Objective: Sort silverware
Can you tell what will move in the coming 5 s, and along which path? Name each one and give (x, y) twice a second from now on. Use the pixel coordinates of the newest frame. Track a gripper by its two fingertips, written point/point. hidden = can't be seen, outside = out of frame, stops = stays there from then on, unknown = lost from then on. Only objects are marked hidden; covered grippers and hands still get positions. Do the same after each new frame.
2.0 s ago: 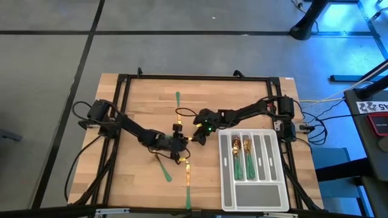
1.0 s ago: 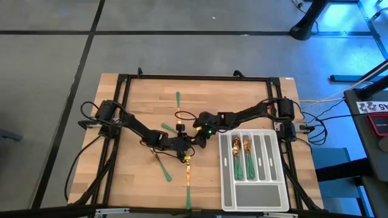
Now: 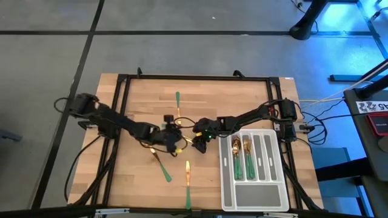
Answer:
green-handled gold knife: (177, 133) (177, 133) (189, 130) (190, 130) (186, 131) (185, 131) (185, 132) (184, 132) (184, 132) hidden hidden
robot's left gripper: (182, 129)/(182, 132) (180, 142)/(180, 144) (188, 144)/(188, 144) (189, 145)/(189, 145) (188, 144)/(188, 144) (184, 147)/(184, 147) (186, 149)/(186, 149) (186, 147)/(186, 147) (187, 147)/(187, 147) (189, 146)/(189, 146) (190, 146)/(190, 146)
robot's right gripper: (195, 150)/(197, 144) (193, 150)/(195, 145) (193, 153)/(195, 148) (191, 148)/(194, 144) (190, 147)/(193, 143) (190, 148)/(193, 143) (189, 150)/(191, 145) (188, 150)/(191, 145) (188, 149)/(191, 144) (187, 152)/(189, 148) (190, 154)/(192, 149)

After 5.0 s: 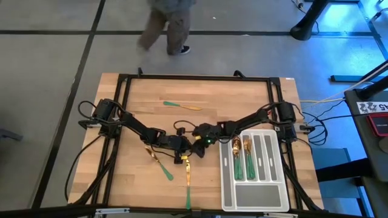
green-handled gold knife: hidden hidden hidden (176, 142) (176, 142) (176, 142) (176, 142) (174, 141) (171, 141) (173, 138) (195, 128)
robot's left gripper: (190, 146)/(190, 146) (190, 145)/(190, 145) (186, 146)/(186, 148) (171, 135)/(171, 142) (173, 136)/(173, 143) (174, 134)/(175, 143) (174, 135)/(174, 143) (172, 139)/(172, 141) (171, 141)/(171, 142) (174, 138)/(174, 139) (189, 131)/(189, 132)
robot's right gripper: (190, 154)/(192, 149) (194, 153)/(195, 150) (196, 149)/(196, 149) (196, 149)/(196, 149) (195, 149)/(195, 149) (195, 149)/(195, 149) (195, 149)/(195, 149) (194, 147)/(194, 147) (193, 146)/(194, 144) (210, 129)/(212, 123) (228, 143)/(231, 139)

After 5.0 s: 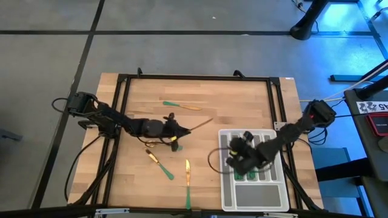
green-handled gold knife: (196, 127) (195, 131) (192, 142) (194, 142) (199, 140) (202, 139) hidden (263, 162) (262, 161) stops
robot's left gripper: (190, 131)/(191, 132) (194, 134)/(194, 134) (194, 143)/(194, 143) (194, 144)/(194, 145) (195, 144)/(194, 145) (192, 139)/(192, 147) (191, 137)/(191, 145) (189, 138)/(189, 146) stops
robot's right gripper: (227, 145)/(230, 141) (215, 149)/(221, 139) (200, 156)/(202, 143) (195, 150)/(195, 142) (193, 144)/(193, 144) (207, 136)/(208, 136) (241, 152)/(241, 152) (260, 154)/(260, 154) (258, 153)/(258, 153) (257, 154)/(257, 154) (256, 154)/(260, 153)

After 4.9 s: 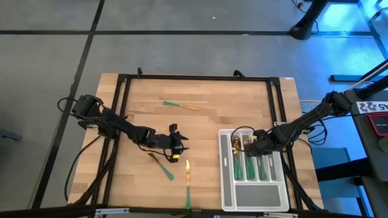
green-handled gold knife: (182, 106) (182, 106) (182, 106) (182, 106) (182, 106) (182, 106) (181, 106) (180, 106) (178, 107) (186, 117) (188, 120)
robot's left gripper: (189, 140)/(189, 148) (194, 134)/(195, 142) (193, 136)/(194, 143) (191, 138)/(192, 143) (194, 112)/(197, 118) (190, 101)/(191, 110) (182, 99)/(182, 105) (181, 100)/(181, 105) (186, 109)/(186, 113) (187, 121)/(188, 125) (188, 121)/(190, 128)
robot's right gripper: (256, 154)/(259, 153) (245, 142)/(249, 139) (225, 137)/(227, 132) (215, 136)/(217, 130) (213, 145)/(214, 140) (211, 139)/(213, 134) (211, 140)/(213, 135) (211, 138)/(213, 133) (210, 140)/(213, 136) (211, 150)/(212, 145) (212, 150)/(212, 144)

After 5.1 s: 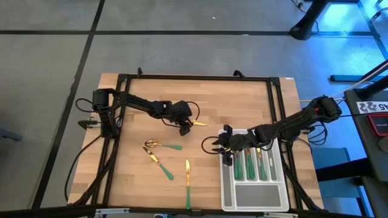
green-handled gold knife: (189, 121) (186, 128) (185, 129) (185, 129) (187, 129) (189, 130) (189, 130) (189, 130) (189, 129) (192, 128) (195, 128)
robot's left gripper: (188, 123)/(190, 129) (195, 134)/(196, 139) (197, 135)/(195, 143) (194, 134)/(189, 144) (190, 135)/(186, 142) (191, 136)/(191, 138) (194, 135)/(194, 137) (192, 135)/(188, 141) (191, 140)/(186, 145) (205, 135)/(202, 142) (197, 123)/(196, 130)
robot's right gripper: (212, 150)/(212, 144) (211, 147)/(212, 142) (211, 142)/(213, 137) stops

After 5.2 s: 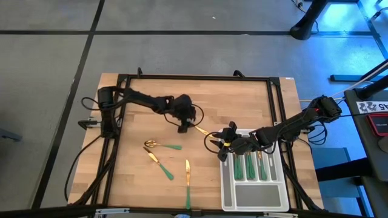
robot's left gripper: (196, 120)/(195, 126) (194, 125)/(193, 130) (192, 127)/(192, 128) (195, 129)/(195, 130) (198, 132)/(198, 132) (200, 131)/(200, 131) (197, 129)/(197, 129) (196, 128)/(196, 130) (197, 128)/(198, 136) (197, 131)/(198, 138) (199, 137)/(199, 142)
robot's right gripper: (210, 141)/(212, 136) (210, 141)/(212, 136) (214, 153)/(215, 148) (215, 155)/(217, 150) (215, 155)/(217, 150) (215, 155)/(217, 150) (215, 155)/(217, 150) stops

